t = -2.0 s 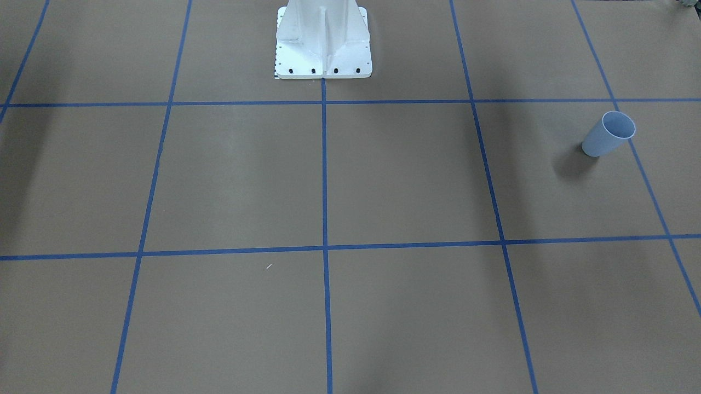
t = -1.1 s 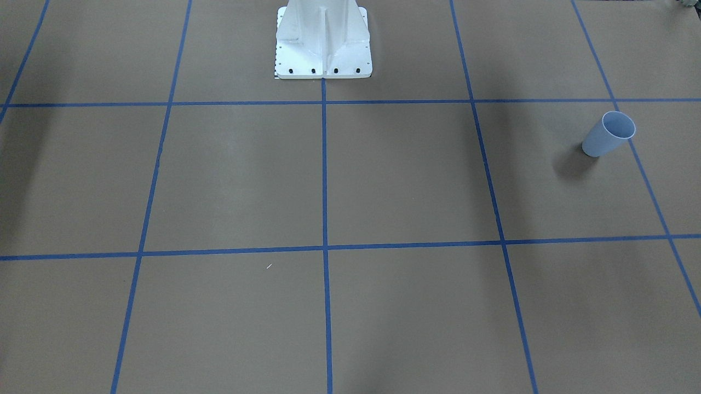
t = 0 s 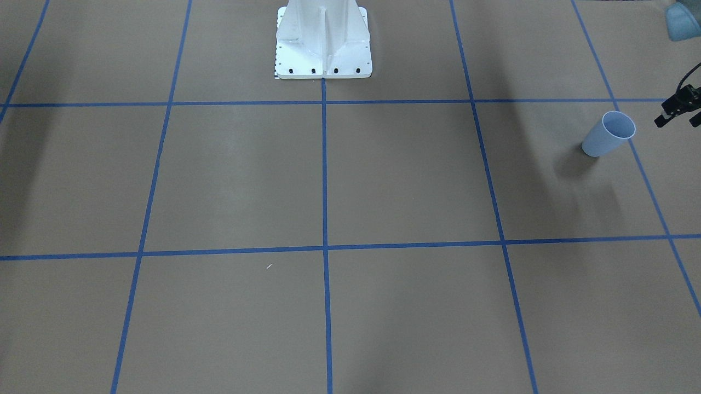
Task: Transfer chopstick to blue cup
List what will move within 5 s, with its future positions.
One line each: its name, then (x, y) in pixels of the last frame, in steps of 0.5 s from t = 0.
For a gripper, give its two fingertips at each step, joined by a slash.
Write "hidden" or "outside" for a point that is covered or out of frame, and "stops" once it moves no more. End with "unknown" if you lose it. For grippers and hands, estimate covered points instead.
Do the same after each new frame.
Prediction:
blue cup: (608, 134) (608, 134) (608, 134) (597, 138) (574, 146) (551, 155) (448, 179) (369, 195) (352, 197) (335, 199) (326, 200)
robot's left gripper: (692, 127)/(659, 127) (657, 122)/(627, 121) (646, 124)/(616, 122) (630, 132)/(616, 132) (608, 129)/(607, 129) (570, 151)/(569, 152) (464, 174)/(462, 174) (370, 193)/(368, 194) (344, 197)/(342, 197) stops

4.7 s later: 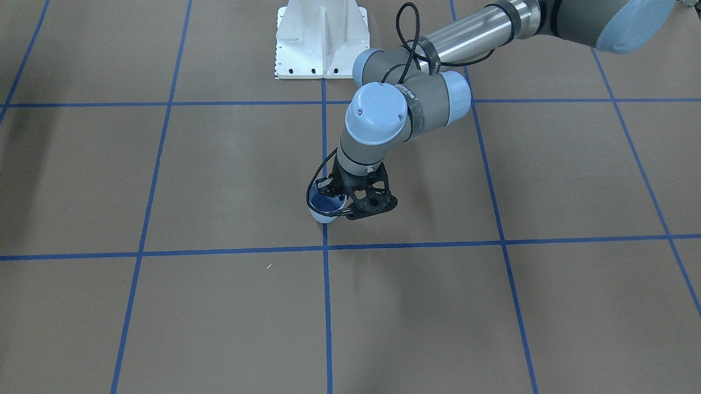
robot's left gripper: (343, 195)/(341, 195) (347, 194)/(333, 196) (409, 189)/(368, 196) (436, 190)/(395, 197) (452, 192)/(411, 199) (462, 189)/(421, 195) stops

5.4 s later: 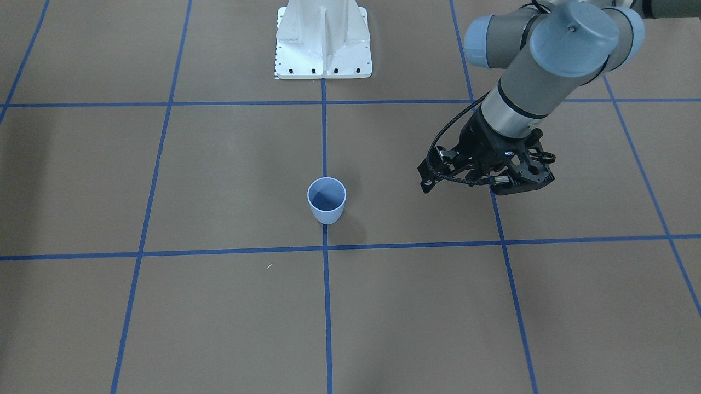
pink chopstick: hidden hidden hidden hidden (313, 147) (325, 145) (320, 153) (328, 169) stops
robot's left gripper: (467, 183)/(426, 188) (512, 188)/(470, 190) (629, 204)/(584, 207) (696, 217)/(649, 219) outside/(655, 220) outside/(656, 220) outside/(657, 221) outside/(657, 220) outside/(668, 220) outside/(696, 210) outside
robot's right gripper: outside outside (30, 115)/(24, 115) (242, 103)/(237, 104) (318, 88)/(313, 88) (325, 95)/(321, 95) (322, 107)/(318, 107) (337, 119)/(307, 121) (267, 158)/(222, 167) (54, 193)/(3, 205) outside

